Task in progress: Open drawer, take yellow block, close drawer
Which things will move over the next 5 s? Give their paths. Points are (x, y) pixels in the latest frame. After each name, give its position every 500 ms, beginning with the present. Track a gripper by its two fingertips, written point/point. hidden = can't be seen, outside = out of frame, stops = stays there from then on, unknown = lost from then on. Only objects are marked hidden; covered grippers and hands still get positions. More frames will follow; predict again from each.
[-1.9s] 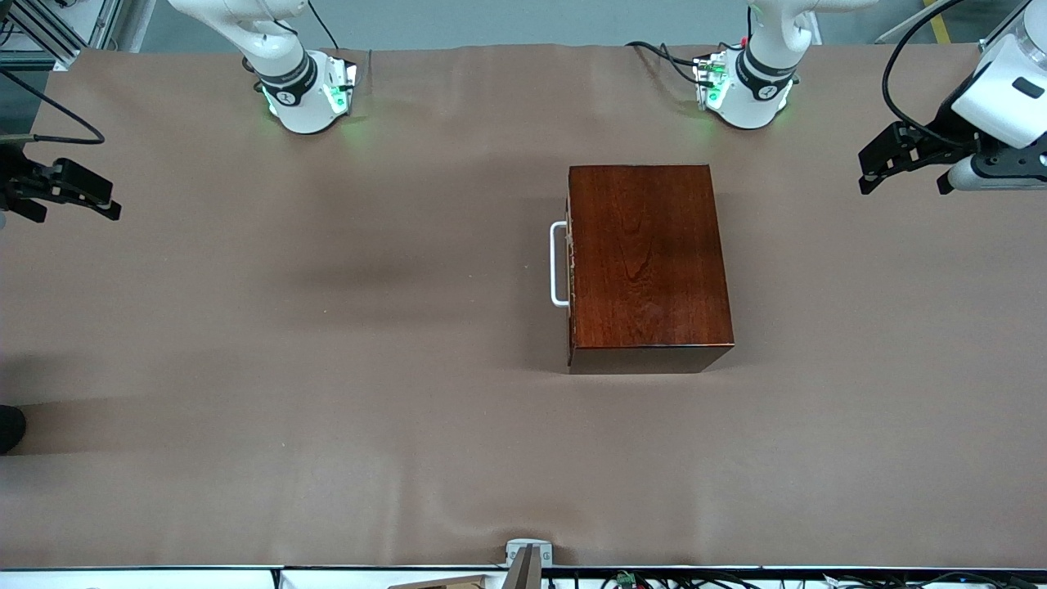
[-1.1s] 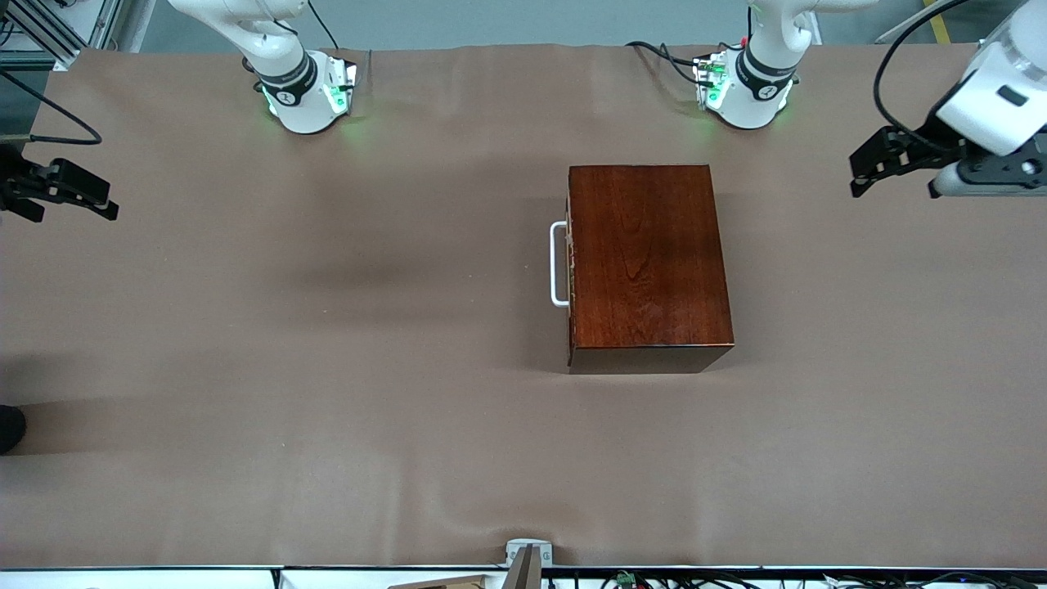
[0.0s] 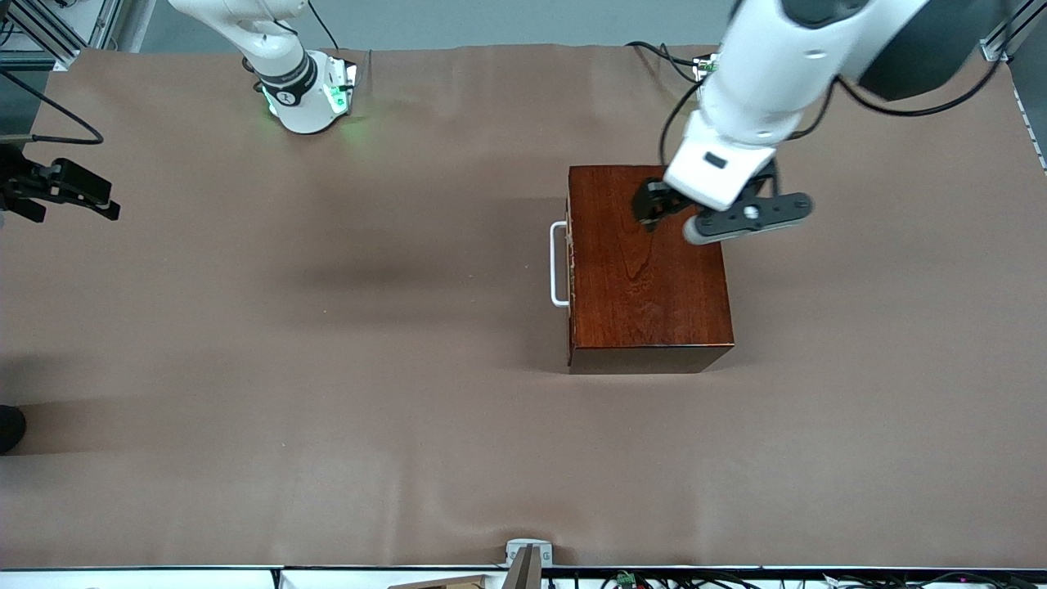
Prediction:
wooden drawer with white handle: (636, 267) (636, 267) (636, 267) (636, 267) (636, 267) (636, 267) (636, 267) (636, 267) (636, 267) (629, 267) (612, 267)
robot's left gripper: (648, 227)/(711, 215) (588, 242)/(647, 225) (535, 246)/(590, 227) (502, 245)/(555, 230) (493, 253)/(542, 240) (499, 259)/(545, 252) (505, 259)/(549, 254) (515, 259)/(558, 252) (517, 260)/(559, 254) (507, 259)/(549, 253) (487, 257)/(530, 252)
robot's right gripper: (47, 216)/(115, 214) (48, 216)/(116, 214) (48, 216)/(117, 214) (50, 219)/(118, 216) (50, 226)/(118, 224) (55, 239)/(120, 238) (60, 240)/(121, 247) (70, 236)/(127, 250) (79, 233)/(135, 248) (88, 233)/(144, 247) (95, 235)/(152, 248)

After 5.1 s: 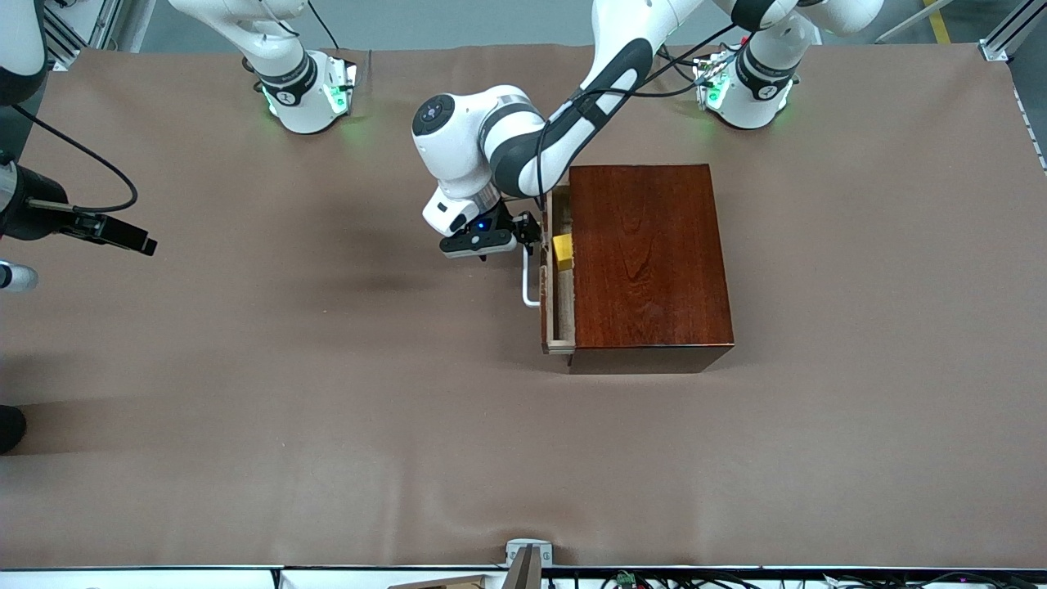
wooden drawer with white handle: (610, 267) (596, 268) (581, 268) (573, 268) stops
yellow block: (568, 250) (553, 250) (540, 251) (532, 252) stops
robot's left gripper: (485, 257)/(528, 252) (472, 255)/(516, 250) (454, 256)/(498, 250) (445, 254)/(490, 250) (440, 258)/(486, 254) (434, 259)/(483, 254) (494, 243)/(552, 228) (646, 233)/(715, 216) (792, 235)/(869, 225) (854, 244)/(930, 232) (879, 213)/(956, 203)
robot's right gripper: (95, 235)/(152, 248) (94, 235)/(151, 248) (96, 235)/(152, 248) (100, 235)/(157, 248) (105, 235)/(163, 247) (121, 234)/(178, 248) (171, 224)/(225, 247) (233, 209)/(282, 240) (287, 203)/(334, 237) (339, 203)/(378, 243) (415, 205)/(443, 250)

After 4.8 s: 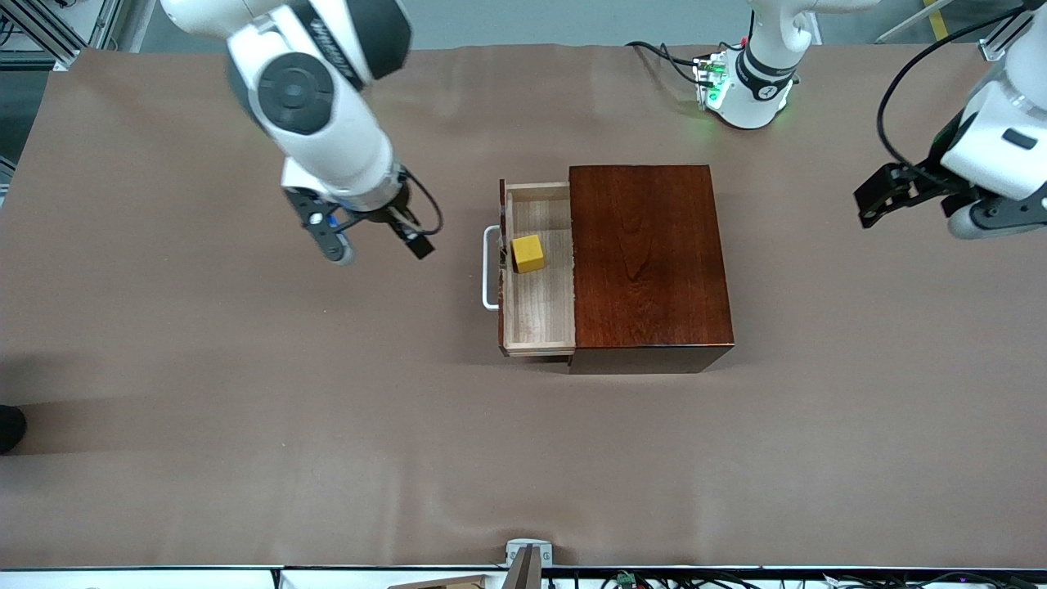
yellow block: (527, 254) (527, 254) (527, 254) (527, 254) (527, 254) (527, 254) (528, 254) (526, 256) (515, 261) (494, 263) (458, 264)
robot's left gripper: (866, 222)/(942, 212) (878, 204)/(951, 195) (865, 193)/(934, 187) (866, 188)/(939, 187) (865, 189)/(937, 189) (865, 188)/(936, 188) (863, 187)/(935, 188) (843, 195)/(914, 198) (759, 198)/(826, 200) (683, 204)/(747, 201) (597, 221)/(654, 209)
robot's right gripper: (391, 203)/(422, 246) (458, 214)/(478, 261) (499, 224)/(511, 270) (515, 226)/(521, 272) (521, 224)/(526, 269) (525, 226)/(530, 260) (527, 234)/(531, 260) (529, 240)/(533, 267) (516, 244)/(519, 272) (498, 246)/(504, 275) (457, 249)/(470, 278)

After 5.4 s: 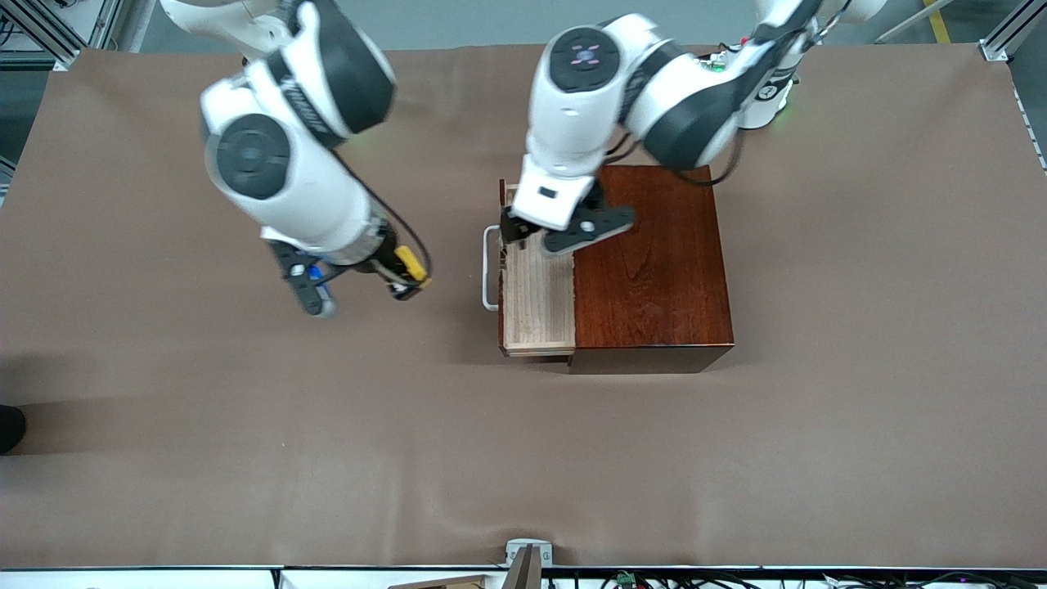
wooden drawer with white handle: (569, 268) (569, 268) (569, 268) (569, 268) (577, 268) (605, 268) (631, 267) stops
yellow block: (409, 267) (338, 285) (256, 307) (200, 323) (187, 334) (191, 336) (199, 337) (213, 337) (227, 333) stops
robot's left gripper: (523, 244)/(573, 225) (455, 269)/(497, 244) (423, 282)/(457, 255) (434, 294)/(464, 266) (453, 298)/(480, 267) (484, 303)/(508, 268) (523, 306)/(543, 268) (532, 307)/(551, 268) (529, 308)/(548, 269) (498, 303)/(526, 266) (568, 296)/(610, 259)
robot's right gripper: (398, 257)/(416, 285) (325, 269)/(347, 294) (233, 299)/(259, 318) (172, 315)/(202, 327) (170, 328)/(201, 336) (181, 333)/(211, 337) (183, 336)/(212, 338) (199, 333)/(226, 335) (214, 331)/(240, 332) (218, 329)/(247, 330) (207, 331)/(250, 333)

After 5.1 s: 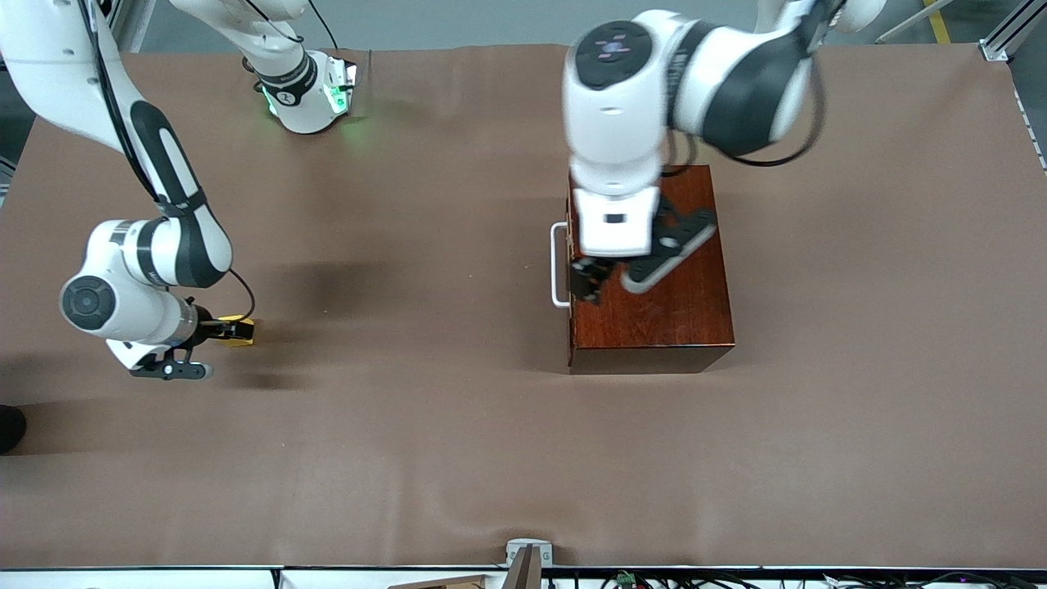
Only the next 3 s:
robot's left gripper: (594, 301)/(639, 264) (699, 313)/(751, 278) (784, 304)/(842, 275) (842, 269)/(909, 255) (869, 228)/(941, 223) (873, 194)/(946, 192) (890, 192)/(964, 190)
robot's right gripper: (201, 332)/(245, 334) (171, 345)/(222, 346) (128, 341)/(187, 342) (98, 309)/(164, 309) (72, 261)/(142, 258) (59, 212)/(131, 209) (83, 217)/(154, 212)

